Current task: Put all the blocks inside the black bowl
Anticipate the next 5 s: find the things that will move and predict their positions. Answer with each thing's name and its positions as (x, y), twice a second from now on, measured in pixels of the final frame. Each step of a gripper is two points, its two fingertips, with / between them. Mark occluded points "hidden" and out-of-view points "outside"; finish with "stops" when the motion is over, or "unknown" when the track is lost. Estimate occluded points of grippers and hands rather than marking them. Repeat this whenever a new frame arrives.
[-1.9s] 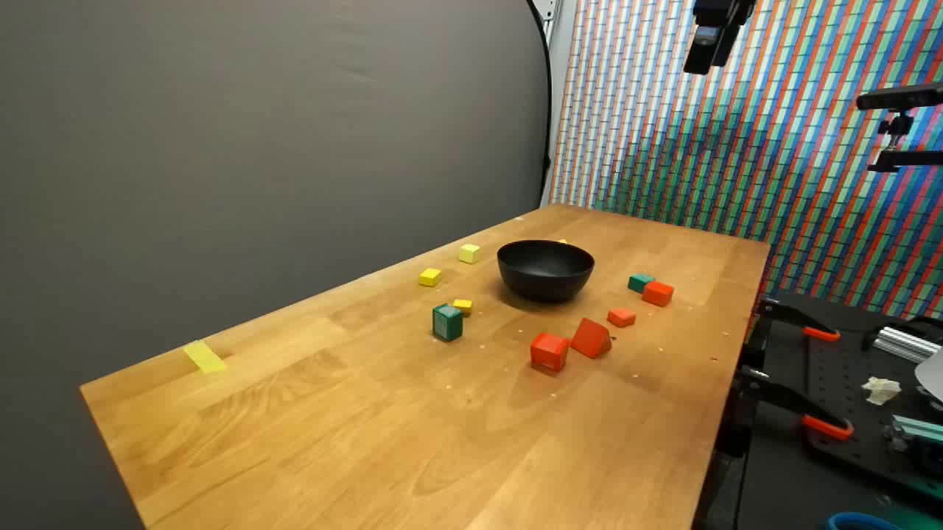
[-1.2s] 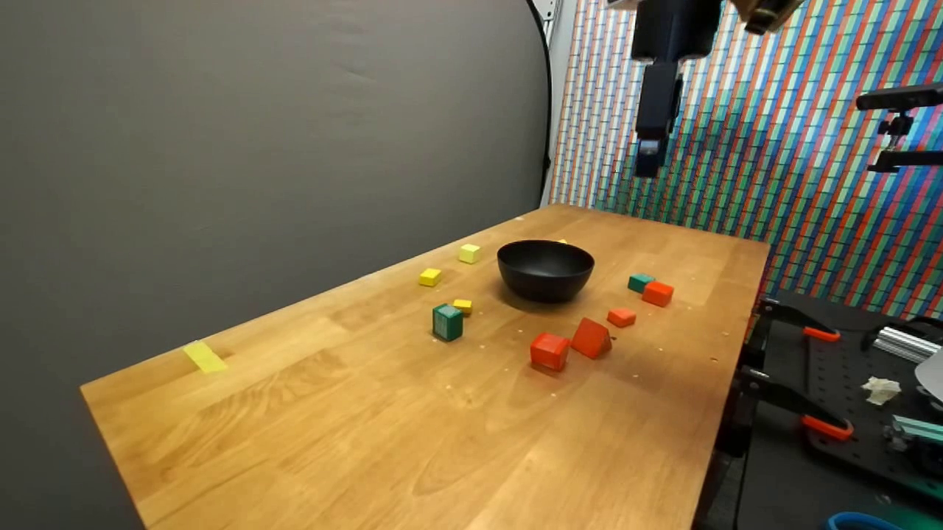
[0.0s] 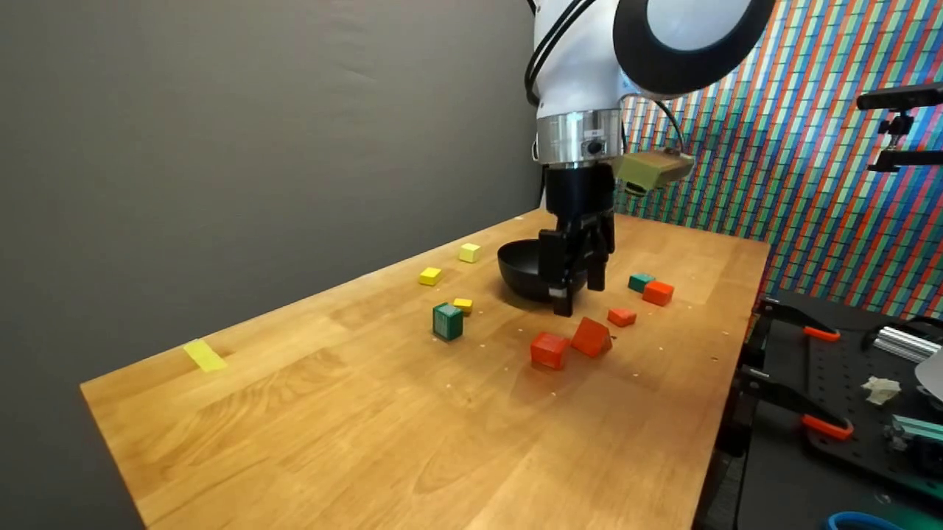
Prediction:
red cube: (550, 352) (550, 352) (551, 350) (552, 300) (552, 250) (547, 256) (540, 271) stops
gripper: (594, 290)/(565, 314) (584, 329)/(554, 359) (557, 343)/(532, 366) (552, 344)/(539, 356) (552, 264)/(536, 268) (557, 234)/(540, 235) (558, 235)/(528, 240) (550, 176)/(518, 179) (551, 175)/(520, 179) (503, 237)/(471, 251) (451, 288)/(420, 311)

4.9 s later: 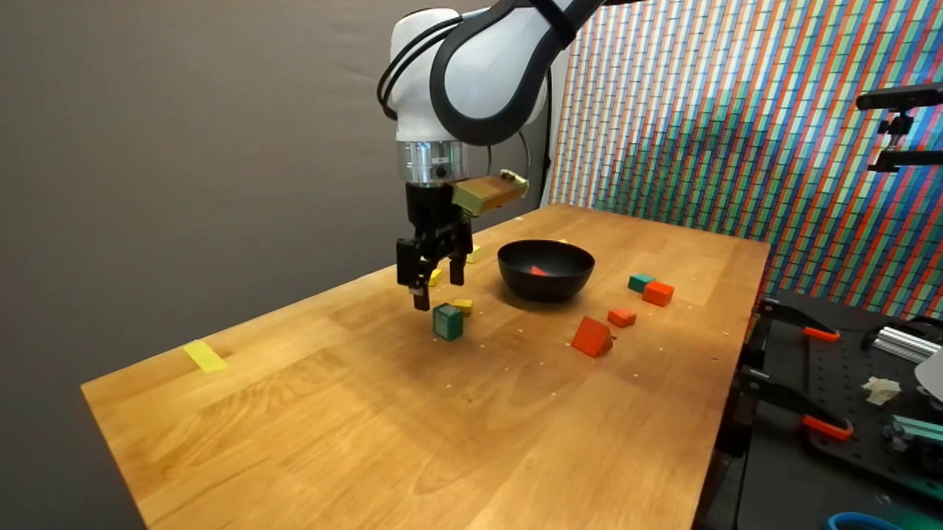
green cube: (448, 322) (449, 324) (457, 328) (460, 330) (462, 330) (463, 320) (504, 238) (523, 241) (539, 258) (554, 274) (554, 274)
gripper: (456, 284)/(425, 308) (439, 308)/(416, 324) (447, 319)/(436, 326) (472, 309)/(440, 328) (483, 317)/(459, 333) (477, 317)/(464, 324) (508, 233)/(493, 236) (579, 222)/(563, 226) (580, 237)/(542, 246) (544, 198)/(500, 208) (525, 191)/(492, 201)

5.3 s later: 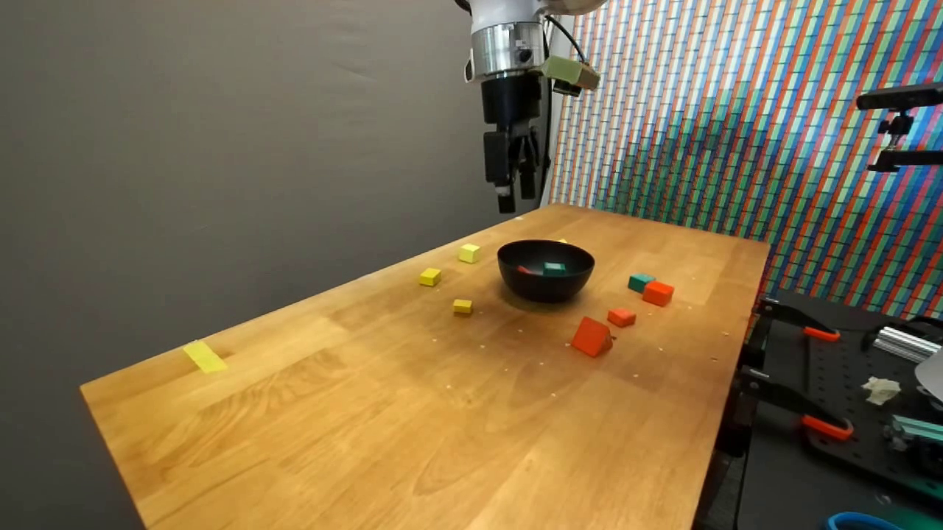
yellow block: (430, 277) (430, 277) (430, 277) (430, 277) (430, 277) (437, 257) (481, 230) hidden hidden hidden hidden
gripper: (528, 199)/(509, 212) (514, 196)/(503, 211) (472, 225)/(456, 246) (444, 244)/(427, 268) (437, 262)/(422, 283) (435, 264)/(425, 274) (478, 215)/(467, 224) (560, 241)/(546, 247) (558, 219)/(529, 229) (527, 170)/(510, 181) (510, 174)/(503, 185)

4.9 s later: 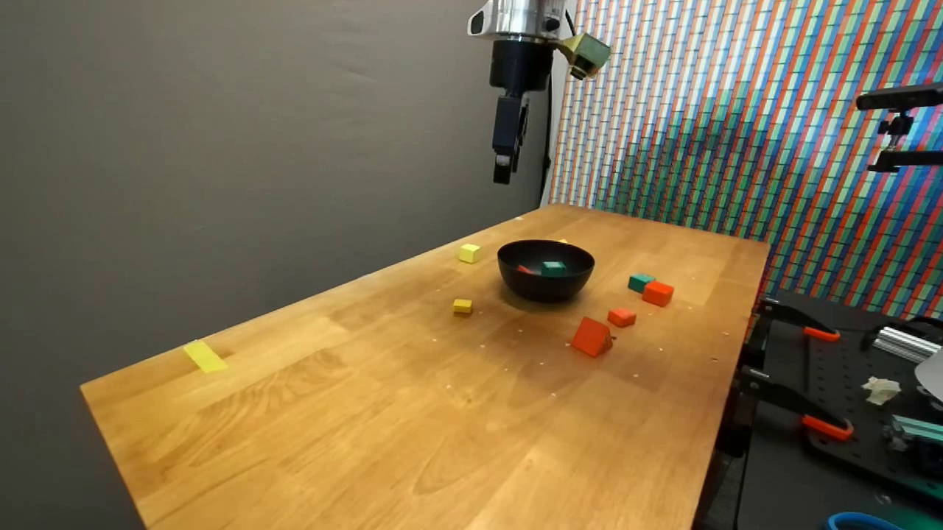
small yellow block: (463, 306) (463, 306) (462, 306) (460, 306) (448, 306) (447, 304) (448, 305) (453, 292) (463, 249) (558, 225) hidden
gripper: (509, 172)/(502, 184) (502, 209)/(496, 226) (482, 256)/(472, 276) (482, 300)/(471, 320) (461, 311)/(458, 318) (462, 297)/(453, 313) (457, 290)/(441, 313) (452, 302)/(446, 310) (466, 251)/(461, 256) (563, 226)/(557, 230) (584, 232)/(561, 243)

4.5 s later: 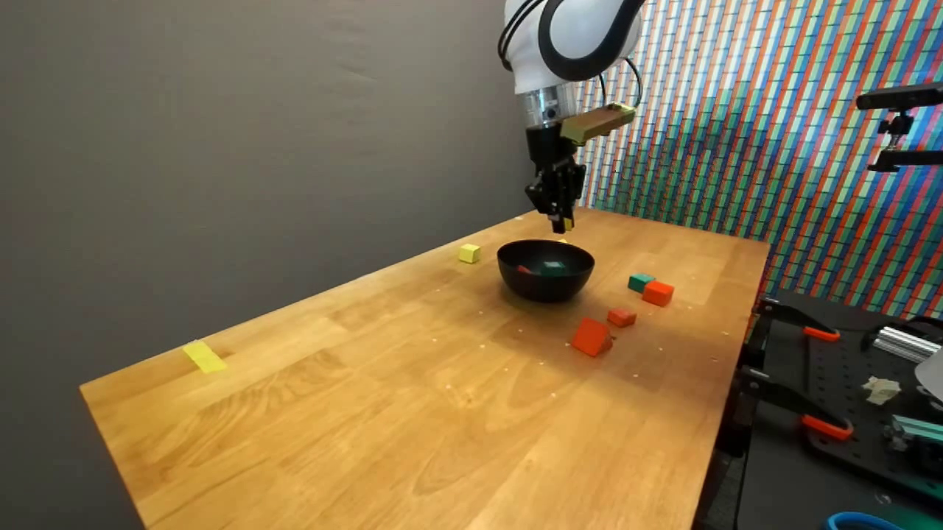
red triangular block: (591, 337) (591, 337) (591, 337) (591, 337) (590, 338) (585, 337) (579, 334) (573, 332) stops
gripper: (568, 228)/(561, 233) (585, 231)/(560, 242) (621, 221)/(594, 236) (607, 284)/(581, 305) (611, 342)/(581, 369) (604, 338)/(567, 365) (596, 347)/(572, 362) (590, 323)/(565, 335) (585, 241)/(558, 245) (629, 259)/(584, 269) (637, 270)/(599, 282)

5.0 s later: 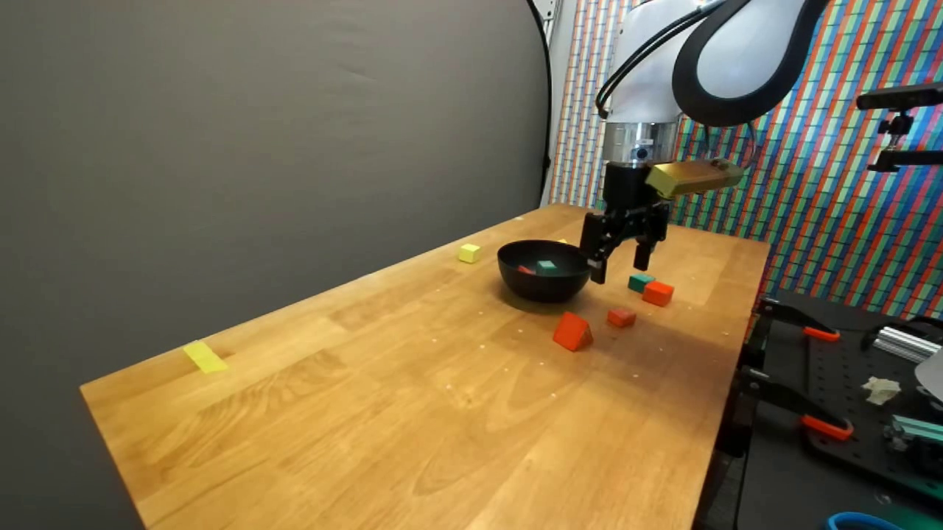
small red block: (622, 317) (622, 317) (622, 317) (620, 312) (617, 306) (612, 293) (575, 188) (548, 203) (526, 262) stops
gripper: (637, 270)/(599, 282) (613, 255)/(577, 267) (632, 268)/(599, 285) (642, 296)/(612, 316) (638, 319)/(620, 329) (624, 300)/(611, 307) (584, 194)/(571, 199) (558, 207)/(544, 213) (570, 194)/(541, 208) (635, 204)/(612, 221) (640, 222)/(623, 239)

